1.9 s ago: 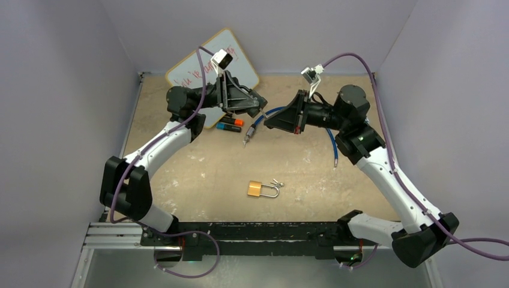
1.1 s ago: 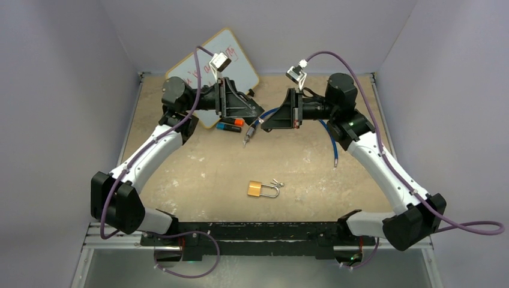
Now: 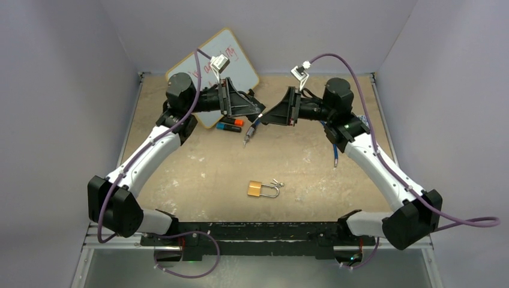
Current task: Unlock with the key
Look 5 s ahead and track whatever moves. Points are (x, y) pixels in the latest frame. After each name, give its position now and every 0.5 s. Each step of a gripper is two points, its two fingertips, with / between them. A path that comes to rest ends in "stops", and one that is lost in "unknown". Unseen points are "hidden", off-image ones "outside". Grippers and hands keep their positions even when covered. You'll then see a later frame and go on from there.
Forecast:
black padlock: (253, 104) (252, 101) (250, 100) (249, 102) (249, 104) (249, 107) (249, 117) (248, 127) (248, 131) (246, 126) (244, 124)
black-headed key: (262, 117) (265, 113) (263, 111) (262, 112) (261, 113) (261, 115) (259, 127) (256, 139) (254, 145) (249, 144) (244, 144)
robot's left gripper: (260, 110)/(260, 109) (260, 103)/(260, 102) (258, 103)/(258, 103) (255, 100)/(255, 100) (251, 99)/(253, 102) (255, 107)/(257, 111) (255, 129)/(255, 134) (254, 134)/(254, 139) (254, 136)/(254, 140) (254, 130)/(255, 138) (250, 122)/(254, 132)
robot's right gripper: (260, 118)/(261, 118) (269, 125)/(269, 121) (264, 111)/(264, 111) (257, 107)/(257, 107) (255, 108)/(255, 108) (273, 106)/(271, 115) (257, 112)/(261, 104) (242, 120)/(247, 114) (237, 120)/(238, 119) (240, 120)/(241, 119) (246, 108)/(247, 108)

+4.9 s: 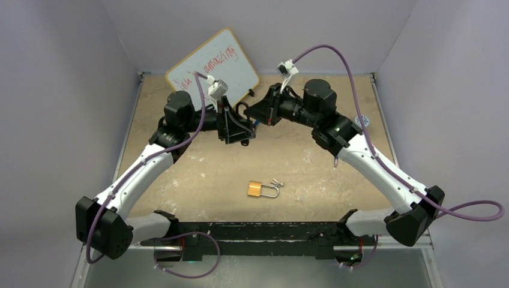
black padlock: (244, 123) (242, 132) (241, 141) (235, 151) (226, 158) (220, 155) stops
black-headed key: (245, 142) (242, 149) (238, 156) (233, 165) (225, 172) (220, 168) (219, 164) stops
robot's left gripper: (253, 125)/(255, 134) (235, 113)/(248, 125) (212, 117)/(230, 119) (190, 136)/(209, 131) (192, 138)/(210, 133) (194, 136)/(213, 131) (193, 134)/(212, 129) (201, 145)/(220, 143) (213, 155)/(229, 153) (219, 154)/(232, 151) (219, 154)/(231, 152)
robot's right gripper: (245, 110)/(245, 110) (249, 111)/(249, 111) (243, 121)/(244, 121) (236, 147)/(236, 147) (221, 150)/(222, 150) (214, 147)/(215, 147) (215, 139)/(225, 140) (263, 153)/(276, 153) (276, 177)/(284, 176) (277, 182)/(281, 181) (279, 181)/(280, 181)

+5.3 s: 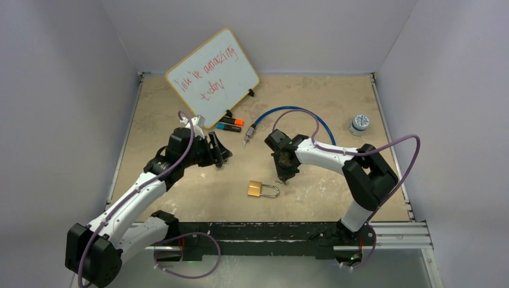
bunch of small silver keys: (281, 182) (283, 182) (284, 181) (284, 182) (284, 182) (266, 171) (260, 174) (260, 178) (260, 179) (256, 175) (253, 173)
robot's left gripper: (219, 156)/(231, 153) (217, 155)/(229, 152) (216, 156)/(229, 153) (216, 157)/(229, 153) (217, 157)/(229, 154) (232, 158)/(241, 153) (246, 165)/(254, 161) (234, 169)/(243, 164) stops
robot's right gripper: (283, 179)/(284, 179) (279, 176)/(283, 174) (279, 181)/(284, 178) (281, 184)/(285, 180) (281, 182)/(284, 180) (266, 170)/(268, 169) (255, 166)/(255, 166) (257, 177)/(261, 174) (261, 177)/(265, 174) (257, 174)/(259, 173) (255, 170)/(255, 170)

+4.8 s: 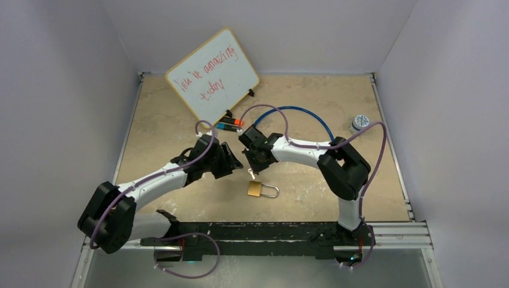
bunch of small silver keys: (253, 173) (253, 173) (254, 174) (253, 174) (251, 170) (250, 163) (248, 162) (244, 162) (237, 163) (234, 166) (234, 166)
robot's left gripper: (232, 171)/(242, 166) (231, 172)/(241, 167) (232, 172)/(242, 165) (231, 172)/(241, 165) (231, 172)/(241, 165) (234, 172)/(245, 164) (245, 168)/(250, 164) (246, 167)/(247, 166) (235, 165)/(237, 166) (230, 169)/(231, 169) (227, 168)/(228, 169)
robot's right gripper: (256, 171)/(256, 171) (251, 168)/(251, 168) (251, 170)/(255, 168) (251, 169)/(254, 168) (250, 170)/(250, 170) (250, 157)/(250, 157) (244, 158)/(244, 158) (244, 158)/(246, 159) (239, 149)/(247, 149) (228, 161)/(231, 161) (232, 164)/(237, 162)

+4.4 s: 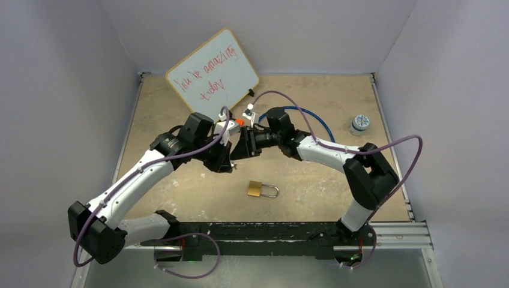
bunch of small silver keys: (234, 165) (234, 166) (233, 167) (233, 167) (234, 161) (239, 143) (245, 122) (245, 121) (246, 126) (247, 136) (247, 138)
robot's left gripper: (231, 168)/(232, 169) (228, 168)/(229, 169) (229, 169)/(230, 170) (230, 171)/(231, 172) (227, 160)/(236, 172) (226, 125)/(239, 133) (243, 111)/(246, 109) (242, 107)/(242, 107) (244, 113)/(245, 114) (250, 121)/(250, 121) (251, 123)/(251, 124)
robot's right gripper: (228, 159)/(232, 159) (232, 165)/(236, 164) (231, 160)/(233, 157) (230, 164)/(230, 164) (231, 161)/(231, 161) (242, 130)/(242, 130) (246, 117)/(246, 117) (248, 113)/(248, 113) (247, 120)/(248, 116) (248, 134)/(248, 133) (248, 133)/(248, 133)

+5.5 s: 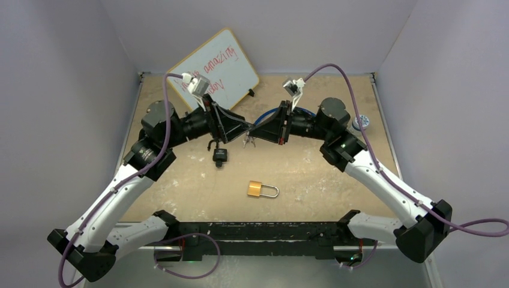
bunch of small silver keys: (250, 138) (287, 157) (308, 162) (303, 162) (292, 160) (282, 158) (285, 159) (290, 161) (296, 163) (300, 164) (301, 166)
brass padlock: (262, 189) (262, 189) (262, 189) (261, 188) (258, 185) (258, 185) (258, 185) (259, 185) (259, 184) (259, 183) (260, 177)
robot's left gripper: (245, 117)/(252, 124) (242, 151)/(253, 156) (269, 201)/(275, 206) (275, 183)/(283, 189) (267, 172)/(277, 176) (243, 161)/(263, 164) (247, 179)/(265, 183) (263, 171)/(273, 174) (261, 177)/(268, 178) (269, 174)/(270, 175) (270, 162)/(272, 163)
robot's right gripper: (250, 131)/(250, 131) (288, 151)/(288, 151) (309, 160)/(309, 160) (310, 159)/(310, 159) (293, 158)/(293, 158) (282, 157)/(282, 157) (287, 156)/(287, 156) (299, 160)/(299, 160) (301, 162)/(301, 162) stops

